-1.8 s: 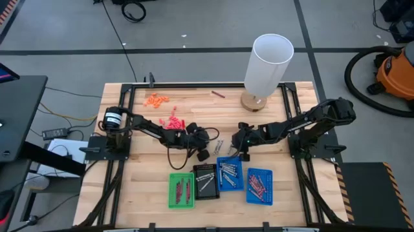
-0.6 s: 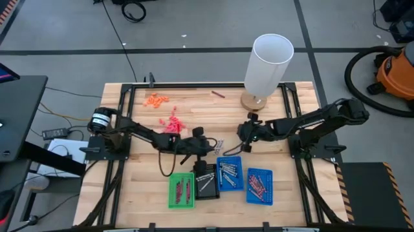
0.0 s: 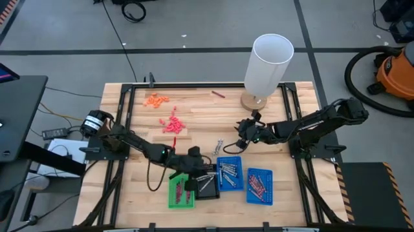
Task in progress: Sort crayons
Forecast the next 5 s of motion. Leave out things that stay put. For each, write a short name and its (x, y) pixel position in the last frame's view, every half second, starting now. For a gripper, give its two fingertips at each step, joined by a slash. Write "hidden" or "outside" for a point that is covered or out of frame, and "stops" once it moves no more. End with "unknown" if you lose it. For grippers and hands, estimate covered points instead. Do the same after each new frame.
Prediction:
robot's left gripper: (208, 172)/(208, 172) (206, 172)/(206, 176) (201, 160)/(201, 167) (187, 149)/(188, 155) (197, 158)/(197, 164) (199, 165)/(198, 170) (199, 162)/(200, 167) (199, 162)/(200, 168) (199, 164)/(199, 170) (198, 163)/(199, 169) (196, 162)/(197, 167)

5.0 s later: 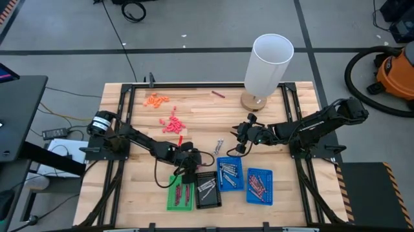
dark red crayon: (199, 166) (199, 166) (199, 164) (199, 160) (202, 155) (202, 153) (202, 151) (202, 151) (202, 151) hidden (199, 168)
robot's left gripper: (196, 162)/(197, 167) (195, 161)/(196, 166) (193, 159)/(193, 165) (188, 153)/(189, 158) (193, 154)/(194, 159) (204, 146)/(204, 151) (206, 149)/(205, 154) (205, 149)/(205, 155) (204, 152)/(204, 154) (204, 153)/(204, 153) (201, 173)/(200, 173)

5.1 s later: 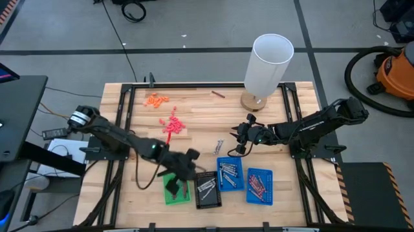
dark red crayon: (199, 168) hidden hidden hidden (178, 183) stops
robot's left gripper: (197, 179)/(197, 179) (183, 188)/(182, 188) (182, 184)/(180, 187) (183, 183)/(180, 186) (186, 175)/(185, 179) (187, 163)/(185, 166) (189, 157)/(188, 161) (187, 152)/(186, 155) (185, 151)/(184, 155) (184, 141)/(184, 144) (185, 135)/(185, 138)
robot's right gripper: (230, 133)/(231, 128) (229, 133)/(231, 128) (230, 133)/(231, 129) (230, 133)/(231, 129) (230, 133)/(231, 129) (229, 133)/(231, 128) (221, 129)/(223, 124) (215, 121)/(217, 117) (209, 109)/(212, 106) (212, 108)/(214, 105) (211, 102)/(213, 99)

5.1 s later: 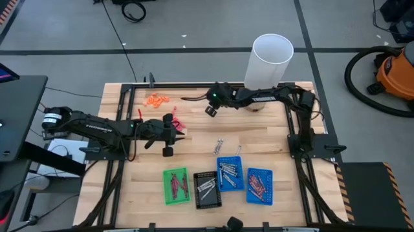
dark red crayon: hidden hidden hidden hidden hidden hidden (203, 113) (195, 126) (195, 131) (200, 134) (206, 137)
robot's left gripper: (185, 135)/(185, 138) (185, 135)/(185, 138) (185, 135)/(185, 138) (185, 135)/(185, 138) (185, 135)/(185, 138) (185, 135)/(185, 138) (182, 132)/(183, 139) (182, 132)/(183, 139) (181, 135)/(182, 143) (190, 134)/(191, 142) (200, 130)/(201, 138)
robot's right gripper: (211, 101)/(213, 97) (213, 98)/(215, 95) (216, 97)/(218, 94) (217, 97)/(222, 92) (219, 101)/(221, 99) (218, 105)/(219, 104) (209, 116)/(210, 115) (200, 129)/(200, 128) (202, 133)/(202, 132) (203, 137)/(203, 136) (207, 138)/(207, 137)

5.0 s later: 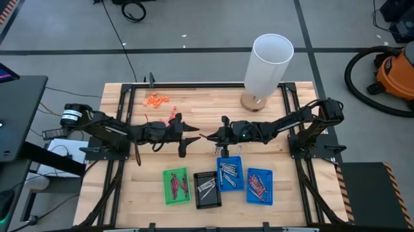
dark red crayon: (206, 137) (206, 135) (205, 137) (205, 137) (203, 140) (202, 143) (202, 143) (202, 144) (199, 150) (195, 156) (192, 163)
robot's left gripper: (200, 130)/(201, 138) (202, 129)/(203, 136) (202, 128)/(203, 136) (203, 131)/(203, 137) (205, 136)/(205, 137) (200, 140)/(200, 141) (203, 140)/(204, 145) (202, 143)/(203, 146) (200, 150)/(200, 151) (196, 146)/(196, 147) (195, 153)/(195, 154)

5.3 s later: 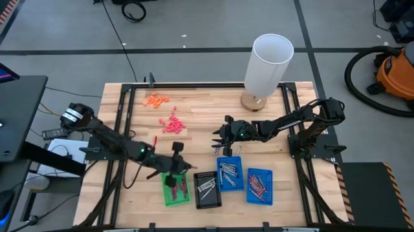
dark red crayon: (191, 167) (183, 178) (175, 186) (173, 189) stops
robot's left gripper: (191, 166)/(191, 166) (186, 177)/(185, 178) (179, 184)/(178, 185) (181, 180)/(179, 184) (194, 156)/(194, 160) (207, 148)/(207, 152) (216, 141)/(218, 147) (217, 142)/(220, 149) (214, 143)/(217, 150) (206, 141)/(207, 149) (208, 142)/(209, 149)
robot's right gripper: (212, 140)/(213, 134) (212, 140)/(213, 134) (212, 140)/(212, 134) (214, 140)/(215, 134) (224, 131)/(225, 125) (230, 130)/(232, 125) (230, 129)/(232, 124) (230, 132)/(231, 126) (229, 132)/(231, 127) (228, 139)/(229, 133) (227, 138)/(228, 132)

